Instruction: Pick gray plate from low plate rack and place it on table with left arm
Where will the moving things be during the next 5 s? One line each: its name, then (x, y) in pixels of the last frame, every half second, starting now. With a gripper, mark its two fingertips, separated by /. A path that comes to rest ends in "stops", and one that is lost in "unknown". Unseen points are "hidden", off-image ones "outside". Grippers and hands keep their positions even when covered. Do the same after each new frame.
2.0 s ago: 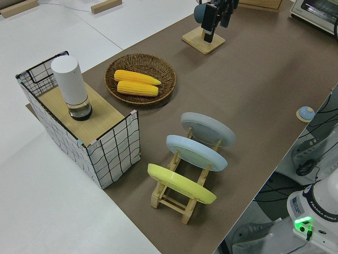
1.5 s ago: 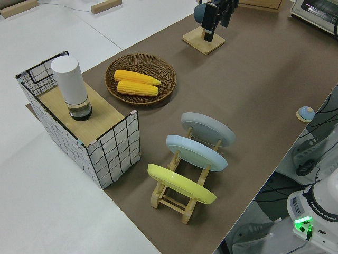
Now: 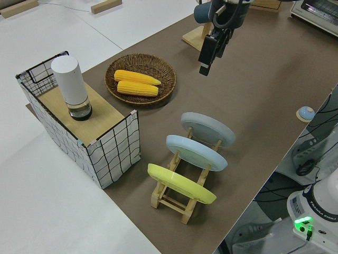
gray plate: (208, 129) (208, 129) (208, 129) (209, 129) (209, 127) (211, 121) (212, 115) (216, 102) (224, 80) (230, 74) (234, 76)
black robot gripper: (203, 74)/(218, 57) (205, 101)/(219, 83) (205, 127)/(217, 108) (206, 136)/(213, 123) (208, 132)/(210, 128) (209, 125)/(212, 121) (211, 118)/(213, 114) (216, 104)/(218, 100) (225, 83)/(227, 79) (229, 76)/(231, 73) (231, 79)/(233, 76)

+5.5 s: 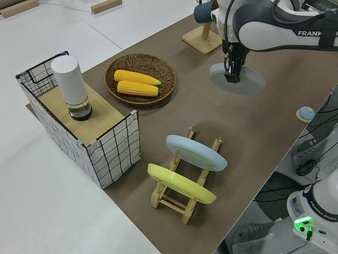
gray plate: (238, 79) (237, 85) (236, 90) (234, 93) (233, 95) (232, 96) (230, 101) (228, 102) (224, 107) (221, 111) (218, 115)
black robot gripper: (232, 82)/(234, 79) (232, 89)/(234, 86) (231, 95)/(233, 91) (229, 98)/(231, 95) (228, 100)/(231, 97) (228, 102)/(230, 99) (225, 106)/(227, 102) (223, 107)/(226, 103) (217, 107)/(227, 92) (212, 84)/(224, 68) (207, 57)/(221, 41)

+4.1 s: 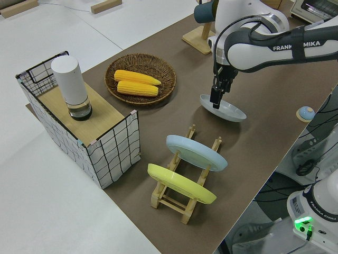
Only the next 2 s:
gray plate: (223, 108) (220, 112) (218, 116) stops
black robot gripper: (216, 107)/(227, 91) (211, 80)/(223, 64) (206, 53)/(220, 38) (212, 46)/(227, 30) (217, 38)/(233, 23)

